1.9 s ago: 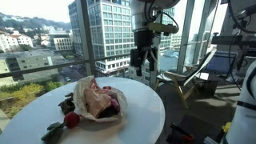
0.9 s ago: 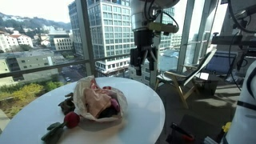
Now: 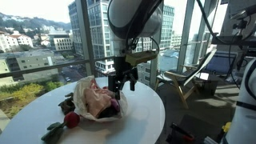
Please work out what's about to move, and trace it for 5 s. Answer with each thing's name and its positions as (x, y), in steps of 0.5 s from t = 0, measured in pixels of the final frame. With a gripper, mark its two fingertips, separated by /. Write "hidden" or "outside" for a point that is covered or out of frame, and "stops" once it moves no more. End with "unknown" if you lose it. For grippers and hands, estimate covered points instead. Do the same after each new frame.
peach cloth: (98, 102) (98, 102) (98, 103) (98, 105) (97, 108) (98, 102) (101, 85) (120, 66) (139, 69) (148, 90) (146, 97)
pink cloth: (112, 102) (112, 102) (112, 102) (111, 102) (110, 102) (111, 100) (114, 96) (129, 81) (149, 82) (157, 94) (156, 98)
gripper: (132, 90)/(119, 99) (121, 97)/(109, 106) (113, 89)/(101, 95) (103, 98)/(91, 104) (98, 107)/(91, 111) (97, 105)/(92, 108) (104, 85)/(100, 87) (124, 56)/(120, 57) (147, 61)/(143, 63) (151, 84)/(147, 86) (149, 89)/(141, 93)

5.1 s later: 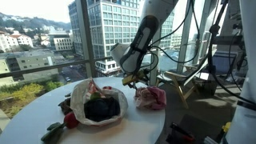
dark blue cloth: (102, 109) (102, 109) (102, 109) (102, 109) (102, 108) (102, 109) (104, 108) (107, 106) (108, 100) (108, 83) (113, 71)
white plastic bag: (99, 103) (99, 103) (99, 103) (98, 103) (98, 104) (98, 104) (101, 104) (104, 103) stops
gripper: (148, 85)/(138, 89) (132, 70)/(120, 75) (110, 74)/(98, 78) (102, 83)/(89, 87) (102, 97)/(88, 102) (108, 103)/(96, 109) (112, 107)/(103, 112) (111, 105)/(108, 107) (111, 91)/(109, 91) (113, 66)/(110, 66) (120, 35)/(117, 34)

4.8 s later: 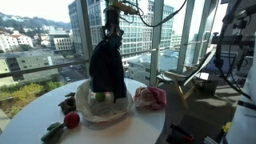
dark blue cloth: (108, 69) (121, 74) (134, 79) (142, 88) (144, 93) stops
gripper: (116, 48)/(113, 48) (132, 24)/(128, 23) (140, 55)/(138, 56) (150, 86)/(148, 87) (149, 83)/(141, 89) (131, 59)/(121, 67) (96, 56)/(82, 62) (70, 79)/(53, 85) (72, 93)/(56, 100) (76, 100)/(61, 107) (77, 101)/(63, 107)

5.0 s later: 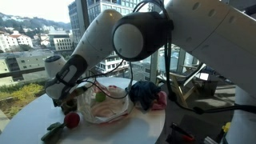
brown plush toy: (69, 104) (69, 105) (69, 104) (70, 98) (74, 86) (79, 75) (96, 75) (110, 85) (113, 91) (108, 95) (104, 99)
gripper: (77, 101)/(63, 107) (78, 102)/(66, 108) (77, 103)/(72, 106) (75, 98)/(72, 99) (70, 78)/(67, 79) (84, 74)/(80, 75) (104, 74)/(100, 75) (120, 80)/(117, 82) (120, 92)/(118, 93) (115, 93)/(112, 94) (110, 97)/(107, 99)

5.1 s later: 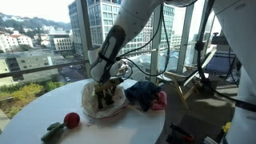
red plush radish with green leaves: (62, 127) (62, 127) (62, 127) (62, 127) (62, 127) (60, 127) (61, 113) (70, 91) (88, 88) (106, 86) (110, 87)
gripper: (111, 98)/(107, 100) (118, 89)/(107, 94) (103, 89)/(91, 97) (86, 103)/(72, 114) (79, 111)/(65, 122) (76, 119)/(66, 128) (66, 110)/(61, 113) (78, 80)/(75, 81) (105, 68)/(102, 69) (120, 76)/(118, 76) (115, 82)/(113, 83)

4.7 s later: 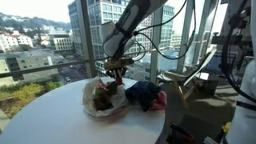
red plush radish with green leaves: (114, 84) (106, 90) (100, 94) (102, 95) (101, 98) stops
gripper: (120, 80)/(117, 81) (111, 83)/(108, 83) (103, 93)/(99, 93) (110, 90)/(99, 92) (116, 75)/(104, 79) (114, 70)/(102, 74) (115, 76)/(104, 81) (121, 92)/(110, 98) (125, 92)/(114, 97) (128, 90)/(116, 94) (128, 93)/(117, 97)

